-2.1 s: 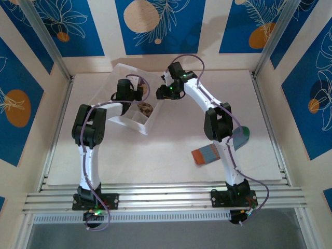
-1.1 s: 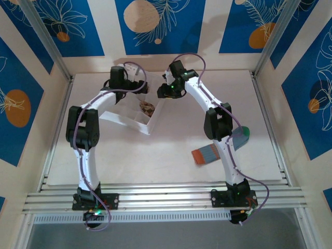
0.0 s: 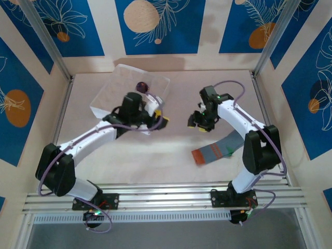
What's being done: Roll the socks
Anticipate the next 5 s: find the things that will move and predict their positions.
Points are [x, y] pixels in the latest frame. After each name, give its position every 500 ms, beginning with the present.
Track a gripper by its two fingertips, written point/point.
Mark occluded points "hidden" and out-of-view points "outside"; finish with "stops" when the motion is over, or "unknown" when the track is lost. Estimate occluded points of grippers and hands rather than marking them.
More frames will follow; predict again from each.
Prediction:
grey sock with orange cuff and green toe: [224, 146] [217, 143] [211, 140] [187, 131] [181, 129] [181, 129] [181, 131] [178, 135] [176, 138] stops
robot's left gripper: [162, 113]/[168, 119] [194, 153]/[197, 158] [199, 151]/[200, 153] [176, 147]/[178, 149] [158, 143]/[161, 145] [147, 146]/[151, 148] [146, 146]/[147, 147] [157, 151]/[159, 155] [155, 152]/[157, 160] [158, 154]/[159, 161] [161, 159]/[161, 159]
robot's right gripper: [190, 126]/[200, 129] [219, 139]/[226, 145] [218, 136]/[222, 140] [181, 126]/[186, 127] [179, 129]/[185, 126] [178, 157]/[182, 147] [178, 158]/[179, 154] [174, 160]/[174, 159] [167, 161]/[168, 161] [167, 163]/[167, 162] [164, 163]/[169, 159]

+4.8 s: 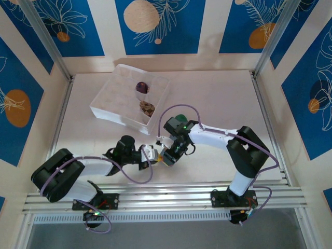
robot's left gripper: [161, 158]/[161, 158] [164, 160]/[164, 160] [170, 157]/[170, 157] [170, 157]/[170, 157] [166, 151]/[168, 156] [171, 158]/[170, 166] [175, 158]/[175, 159] [177, 160]/[177, 160] [177, 158]/[177, 159] [174, 156]/[174, 156] [173, 155]/[173, 155]
robot's right gripper: [166, 164]/[168, 161] [170, 164]/[176, 162] [176, 159]/[182, 159] [178, 157]/[182, 157] [182, 157]/[184, 157] [183, 157]/[185, 157] [183, 157]/[185, 157] [187, 150]/[189, 151] [181, 156]/[185, 157] [176, 159]/[181, 159] [176, 158]/[181, 157]

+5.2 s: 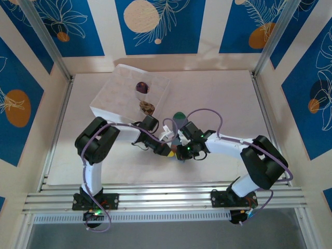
robot's left gripper: [173, 155]/[173, 155] [170, 154]/[170, 158] [174, 149]/[175, 155] [176, 153]/[176, 153] [176, 152]/[176, 152] [176, 152]/[176, 152] [171, 149]/[172, 153] [173, 153]/[173, 159] [175, 156]/[175, 156] [179, 158]/[179, 158] [178, 158]/[178, 158]
robot's right gripper: [178, 157]/[179, 157] [180, 158]/[180, 158] [180, 159]/[180, 159] [180, 158]/[181, 158] [178, 156]/[183, 157] [183, 155]/[184, 155] [183, 155]/[183, 155] [182, 155]/[182, 155] [181, 153]/[186, 155] [188, 152]/[190, 152] [190, 148]/[192, 148]

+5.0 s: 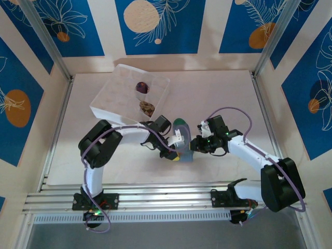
robot's left gripper: [178, 158]/[178, 158] [177, 158]/[177, 158] [174, 156]/[175, 159] [174, 153]/[174, 162] [178, 156]/[177, 164] [177, 158]/[177, 158] [174, 156]/[174, 156] [173, 154]/[173, 154] [168, 152]/[169, 154] [171, 154]/[171, 161] [175, 152]/[174, 160]
robot's right gripper: [190, 148]/[192, 148] [182, 153]/[186, 154] [183, 154]/[184, 154] [183, 154]/[183, 154] [182, 154]/[183, 154] [178, 153]/[182, 154] [176, 154]/[181, 155] [177, 156]/[183, 156] [179, 154]/[180, 155] stops

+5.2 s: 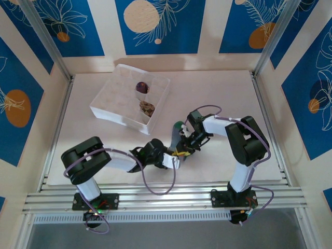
grey sock with orange cuff and green toe: [179, 142] [181, 142] [181, 144] [179, 144] [178, 144] [177, 145] [176, 146] [177, 147] [176, 147] [174, 147] [173, 147]
robot's left gripper: [174, 155]/[174, 155] [176, 155]/[176, 155] [176, 156]/[176, 156] [177, 154]/[177, 155] [170, 151]/[171, 157] [175, 151]/[174, 161] [174, 157]/[174, 158] [174, 157]/[174, 159] [173, 156]/[173, 157] [170, 155]/[171, 156] [162, 148]/[163, 154]
robot's right gripper: [177, 154]/[180, 155] [184, 151]/[191, 152] [181, 149]/[187, 150] [183, 152]/[184, 152] [182, 152]/[183, 152] [181, 152]/[181, 152] [180, 153]/[185, 154] [179, 149]/[185, 150] [176, 151]/[180, 152] [176, 151]/[177, 151] [173, 151]/[174, 151]

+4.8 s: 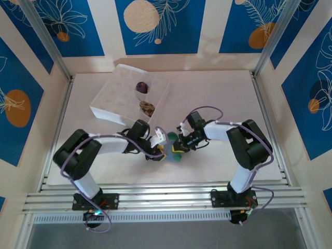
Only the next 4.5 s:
grey sock with orange cuff and green toe: [173, 147] [173, 147] [173, 147] [177, 147] [179, 148] stops
robot's left gripper: [164, 151]/[165, 156] [168, 151]/[168, 159] [170, 152]/[169, 159] [173, 154]/[173, 155] [176, 153]/[176, 154] [175, 152]/[176, 155] [170, 149]/[170, 158] [176, 151]/[175, 160] [176, 153]/[176, 153] [175, 153]/[175, 153]
robot's right gripper: [174, 151]/[174, 151] [174, 152]/[174, 152] [173, 151]/[175, 152] [179, 148]/[186, 150] [180, 149]/[186, 151] [182, 150]/[185, 151] [183, 151]/[185, 152] [182, 151]/[184, 152] [184, 148]/[191, 150] [180, 140]/[186, 141]

